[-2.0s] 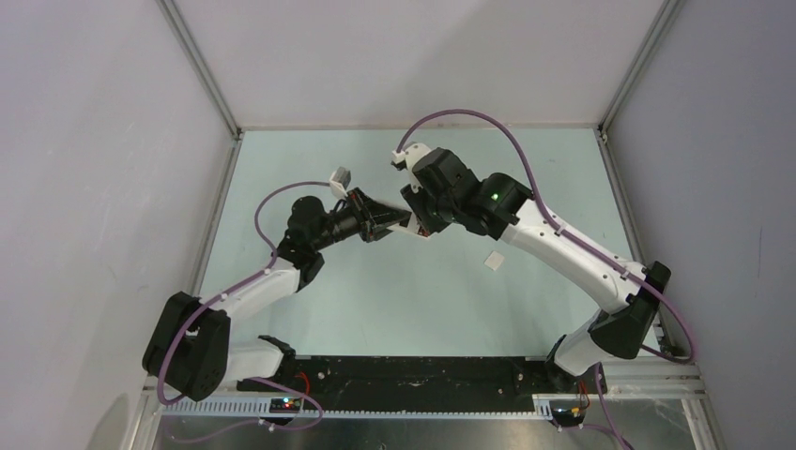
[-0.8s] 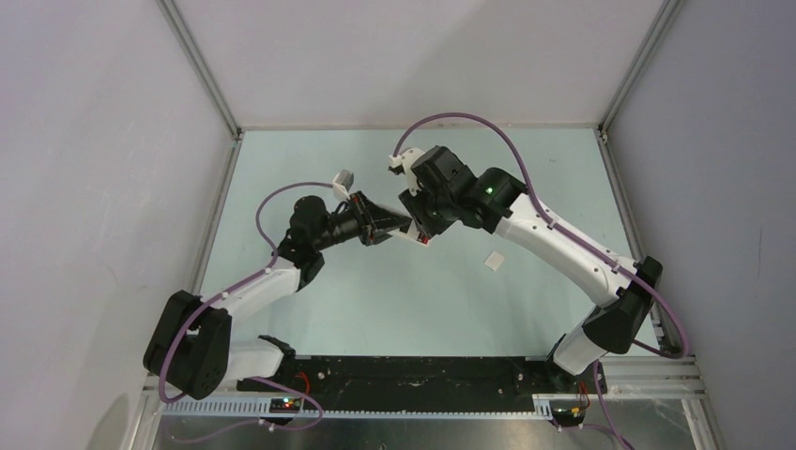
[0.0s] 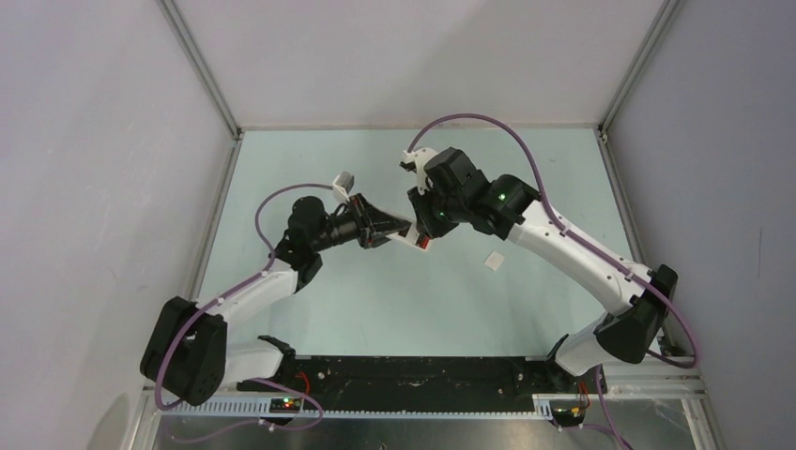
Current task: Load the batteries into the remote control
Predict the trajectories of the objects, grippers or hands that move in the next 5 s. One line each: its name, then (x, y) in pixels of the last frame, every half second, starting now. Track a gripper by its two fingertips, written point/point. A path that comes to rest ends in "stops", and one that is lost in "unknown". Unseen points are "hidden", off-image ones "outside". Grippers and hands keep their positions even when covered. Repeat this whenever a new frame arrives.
red and black battery: (423, 241) (419, 241) (418, 235) (415, 235) (412, 242) (412, 253) stops
robot's left gripper: (408, 226)/(409, 222) (405, 224)/(405, 221) (403, 218)/(403, 215) (399, 215)/(399, 214) (395, 225)/(397, 225) (399, 237)/(400, 236) stops
robot's right gripper: (418, 229)/(422, 227) (414, 228)/(417, 227) (412, 226)/(412, 226) (416, 217)/(428, 213) (498, 243)/(510, 247) (491, 254)/(513, 252) (488, 267)/(514, 255) (491, 268)/(510, 258) (490, 265)/(503, 257) (485, 262)/(509, 247) (488, 255)/(503, 246)

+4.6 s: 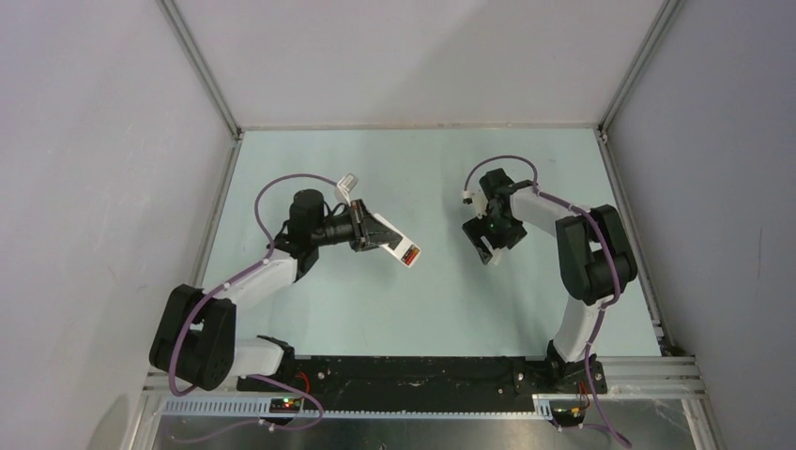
white and red remote control: (394, 240) (395, 239) (395, 239) (389, 241) (382, 242) (383, 244) (390, 251) (401, 261) (405, 264) stops
small white battery cover: (494, 257) (481, 262) (468, 266) (461, 269) (456, 270) (454, 270) (450, 270) hidden hidden hidden hidden
red and black battery: (412, 254) (412, 253) (412, 252) (405, 254) (399, 256) (400, 257) (406, 265) (415, 276) hidden hidden hidden
robot's left gripper: (398, 238)/(400, 236) (399, 236)/(400, 235) (399, 236)/(400, 234) (390, 239)/(391, 237) (386, 240)/(387, 238) (386, 240)/(387, 238) (395, 249)/(397, 248) (406, 260)/(408, 259) stops
robot's right gripper: (486, 261)/(508, 247) (488, 253)/(502, 245) (468, 259)/(483, 254) (436, 271)/(467, 263) (446, 276)/(469, 268) (450, 273)/(466, 267) (434, 269)/(448, 258) (424, 291)/(435, 275) stops

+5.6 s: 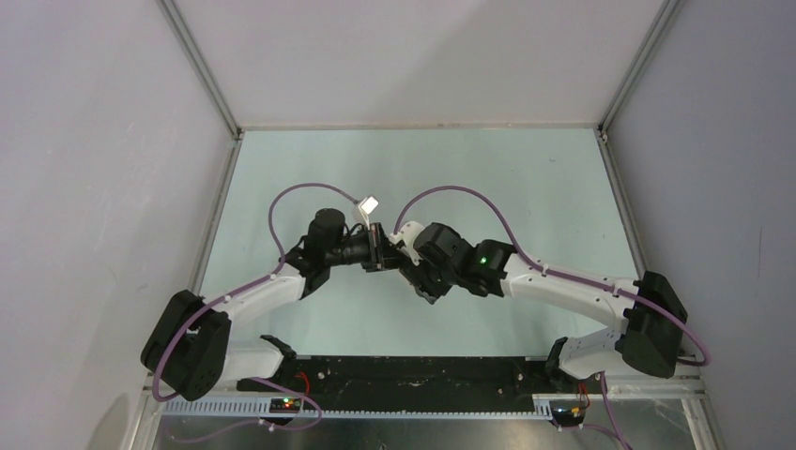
white and red remote control: (407, 265) (407, 265) (407, 264) (407, 263) (407, 262) (407, 259) (408, 254) (410, 249) (410, 240) (410, 231) (406, 215)
small white battery cover: hidden hidden hidden hidden hidden hidden hidden (423, 265) (425, 256) (425, 247) (423, 232)
robot's left gripper: (410, 263)/(413, 262) (410, 261)/(412, 261) (409, 261)/(412, 260) (409, 260)/(412, 260) (410, 258)/(413, 258) (410, 258)/(413, 257) (409, 251)/(412, 250) (413, 249)/(415, 247) (414, 243)/(416, 241) (413, 232)/(414, 229) (411, 212)/(412, 209)
robot's right gripper: (420, 290)/(431, 276) (420, 288)/(431, 274) (419, 286)/(431, 273) (418, 285)/(431, 272) (418, 282)/(431, 271) (418, 281)/(431, 270) (417, 275)/(434, 262) (411, 269)/(440, 252) (413, 238)/(446, 230) (427, 226)/(455, 235) (420, 223)/(440, 234)

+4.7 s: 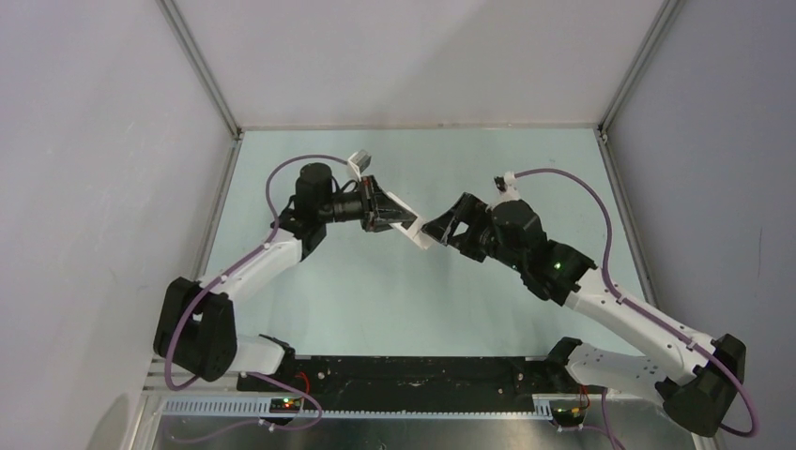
white and red remote control: (408, 220) (404, 211) (400, 204) (397, 199) (398, 200) (400, 203) (400, 207) (392, 217) (389, 219) (385, 221) (380, 223)
small white battery cover: (424, 237) (422, 228) (420, 220) (418, 215) (419, 216) (420, 220) (419, 224) (411, 236) (407, 239) hidden hidden
robot's left gripper: (413, 219)/(414, 216) (410, 209)/(411, 205) (408, 200)/(408, 197) (406, 195)/(406, 191) (408, 196)/(407, 192) (409, 199)/(409, 196) (406, 203)/(406, 201) (399, 214)/(399, 214) (398, 215)/(398, 215) (395, 210)/(397, 212) (385, 210)/(390, 197)
robot's right gripper: (424, 227)/(448, 238) (420, 220)/(436, 230) (418, 209)/(427, 216) (411, 203)/(419, 208) (403, 203)/(409, 207) (401, 204)/(411, 211) (433, 212)/(448, 211) (405, 234)/(415, 225) (402, 234)/(405, 231) (398, 232)/(400, 229) (382, 246)/(386, 242)

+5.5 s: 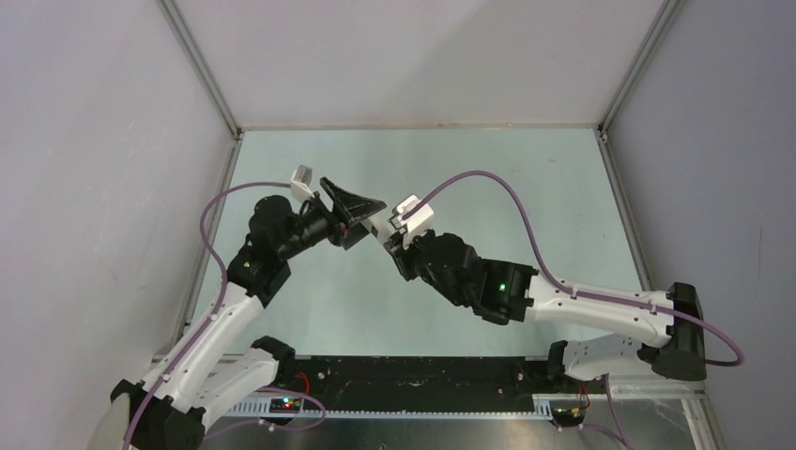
white and red remote control: (376, 226) (376, 225) (374, 224) (373, 224) (374, 227) (374, 229) (410, 233) (452, 246) (457, 252) stops
robot's left gripper: (377, 222)/(384, 203) (378, 221)/(383, 208) (378, 222)/(386, 213) (379, 212)/(386, 215) (383, 218)/(387, 224) (381, 214)/(386, 225) (324, 220)/(355, 214) (316, 233)/(349, 224) (322, 236)/(355, 228) (318, 238)/(351, 230) (292, 234)/(327, 227)
robot's right gripper: (387, 243)/(392, 239) (386, 241)/(392, 237) (389, 237)/(422, 214) (379, 260)/(397, 237) (368, 262)/(381, 242) (369, 255)/(375, 243) (405, 251)/(422, 247) (447, 257)/(467, 257) (449, 265)/(470, 266) (444, 266)/(470, 267) (466, 243)/(503, 252)

